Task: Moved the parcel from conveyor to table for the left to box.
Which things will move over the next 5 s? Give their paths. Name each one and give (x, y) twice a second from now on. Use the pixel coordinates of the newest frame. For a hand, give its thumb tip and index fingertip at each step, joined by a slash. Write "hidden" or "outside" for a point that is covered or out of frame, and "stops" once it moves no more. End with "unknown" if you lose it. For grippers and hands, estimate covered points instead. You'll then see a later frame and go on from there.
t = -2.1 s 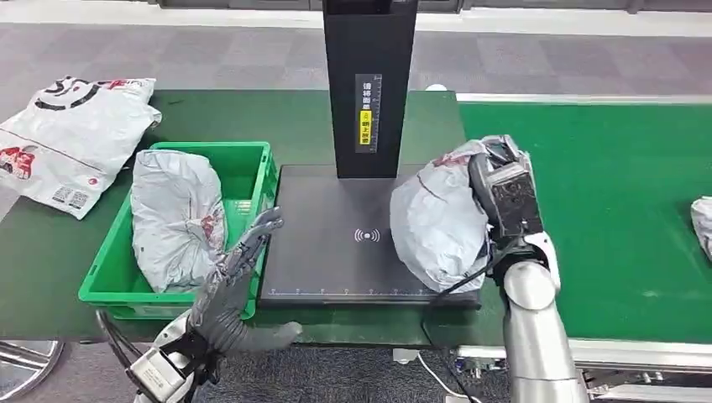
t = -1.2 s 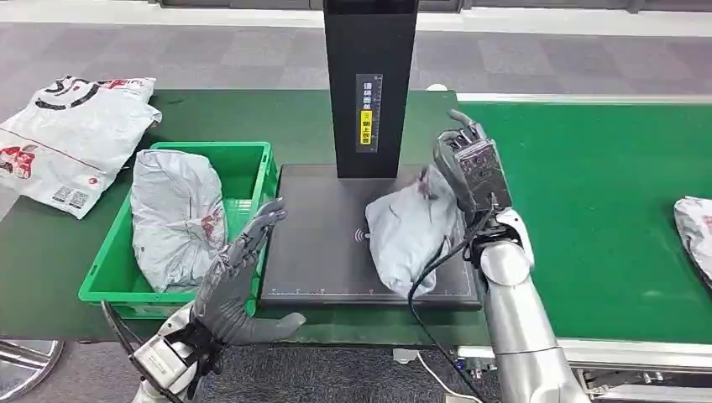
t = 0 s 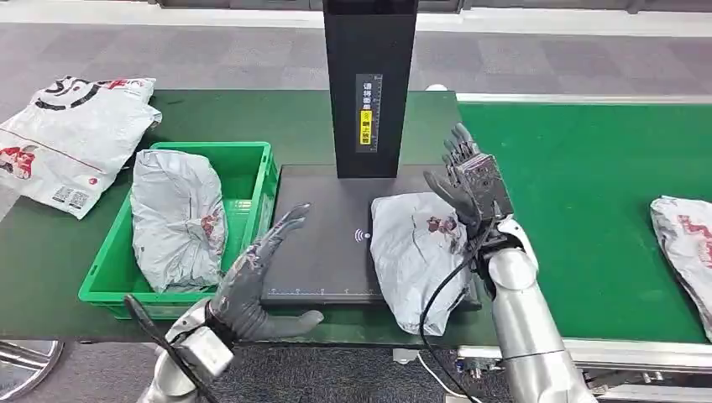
crumpled gray parcel bag: (419, 259) (442, 279) (442, 280) (443, 281) (443, 281) (442, 281) (440, 294) (431, 307) (425, 310) (392, 268) (323, 178)
white parcel bag with red print: (698, 266) (692, 269) (684, 269) (676, 269) (668, 269) (659, 269) (652, 269) (645, 269) (637, 269) (628, 269) (618, 268)
left robot hand: (320, 316)/(305, 218) (329, 333)/(325, 243) (328, 338)/(324, 247) (330, 328)/(332, 246) (377, 322)/(400, 242) (403, 319)/(434, 248) (405, 311)/(427, 273) (402, 307)/(420, 288) (397, 305)/(415, 287) (365, 249)/(380, 227) (291, 147)/(299, 118)
right robot hand: (426, 174)/(458, 125) (493, 227)/(547, 173) (522, 241)/(579, 189) (534, 244)/(593, 195) (517, 234)/(570, 189) (503, 232)/(552, 192) (502, 232)/(551, 197) (503, 234)/(551, 199) (503, 236)/(551, 201) (514, 244)/(559, 208) (535, 263)/(585, 229)

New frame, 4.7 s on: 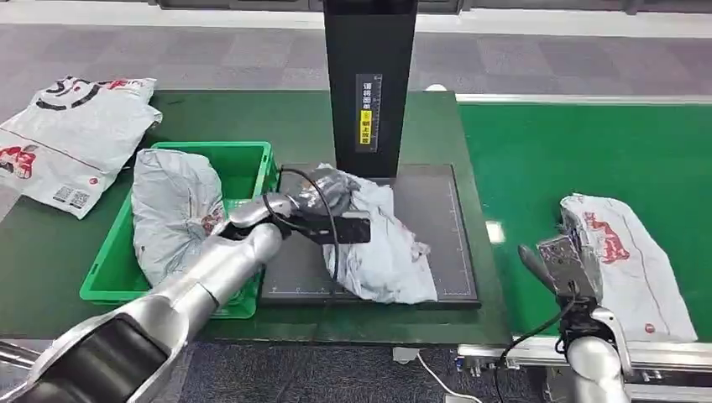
crumpled gray parcel bag: (369, 240) (291, 136) (204, 110) (166, 145) (169, 167) (182, 186) (184, 187) stops
white parcel bag with red print: (624, 268) (614, 267) (603, 266) (592, 265) (580, 265) (568, 265) (558, 265) (550, 264) (540, 264) (532, 264) (528, 264)
left robot hand: (345, 212)/(357, 187) (255, 105)/(260, 71) (168, 89)/(181, 45) (147, 121)/(150, 86) (170, 158)/(176, 127) (205, 196)/(217, 168) (211, 196)/(225, 166) (271, 197)/(248, 114) (256, 199)/(207, 102) (235, 204)/(151, 101) (274, 237)/(204, 129)
right robot hand: (521, 248)/(564, 213) (545, 273)/(600, 239) (555, 275)/(612, 250) (552, 275)/(609, 251) (571, 284)/(629, 255) (595, 295)/(655, 258) (600, 298)/(662, 264) (605, 299)/(665, 263) (599, 301)/(656, 267) (595, 311)/(644, 278) (527, 283)/(573, 266)

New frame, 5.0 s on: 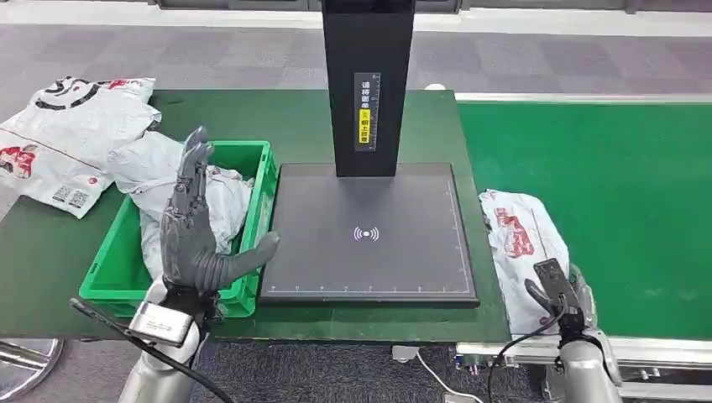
white parcel bag with red print: (528, 264) (531, 264) (533, 264) (535, 264) (534, 191) (492, 129) (444, 120) (409, 139) (355, 200) (333, 224) (333, 225)
left robot hand: (274, 237)/(204, 129) (273, 239)/(202, 130) (271, 240)/(200, 131) (270, 242)/(198, 132) (277, 250)/(206, 142) (284, 252)/(215, 146) (289, 256)/(221, 151) (295, 256)/(230, 153) (308, 252)/(250, 147) (317, 247)/(263, 144) (316, 247)/(263, 145)
right robot hand: (527, 283)/(573, 266) (533, 281)/(573, 265) (539, 279)/(572, 265) (545, 277)/(572, 264) (565, 218)/(583, 202) (549, 155)/(565, 135) (488, 142)/(501, 122) (429, 175)/(445, 156) (365, 220)/(375, 203) (339, 254)/(355, 224) (349, 246)/(364, 217)

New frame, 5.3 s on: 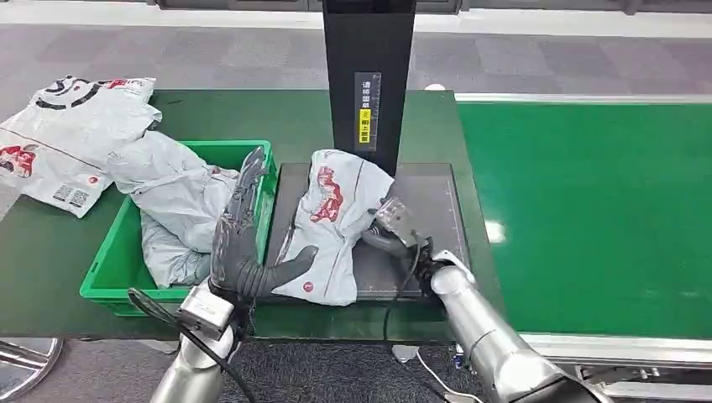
white parcel bag with red print: (333, 226) (332, 230) (332, 230) (332, 230) (332, 229) (331, 228) (329, 228) (325, 231) (322, 234) stops
left robot hand: (314, 249)/(261, 148) (305, 259)/(250, 160) (321, 269)/(295, 185) (337, 278)/(340, 209) (354, 287)/(385, 234) (353, 286)/(384, 234) (349, 279)/(370, 246) (347, 276)/(365, 248) stops
right robot hand: (364, 234)/(378, 206) (409, 186)/(435, 134) (419, 191)/(446, 135) (429, 196)/(458, 137) (439, 201)/(469, 139) (442, 202)/(472, 143) (450, 203)/(480, 144) (466, 209)/(498, 147) (484, 215)/(519, 151) (498, 220)/(535, 154) (498, 220)/(535, 154)

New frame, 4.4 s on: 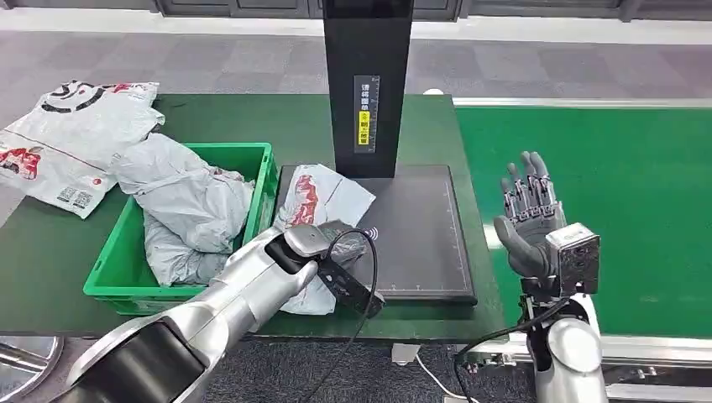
left robot hand: (344, 274)/(363, 246) (344, 274)/(363, 246) (344, 274)/(363, 246) (335, 262)/(353, 233) (293, 204)/(304, 169) (251, 146)/(256, 106) (267, 190)/(278, 138) (284, 231)/(299, 178) (295, 244)/(313, 204) (301, 245)/(317, 217) (301, 237)/(312, 216)
right robot hand: (498, 220)/(535, 154) (498, 220)/(535, 154) (498, 220)/(535, 154) (501, 222)/(538, 158) (515, 238)/(553, 176) (530, 253)/(569, 194) (528, 252)/(567, 194) (527, 248)/(564, 191) (525, 235)/(560, 182) (526, 232)/(559, 181) (532, 240)/(565, 188)

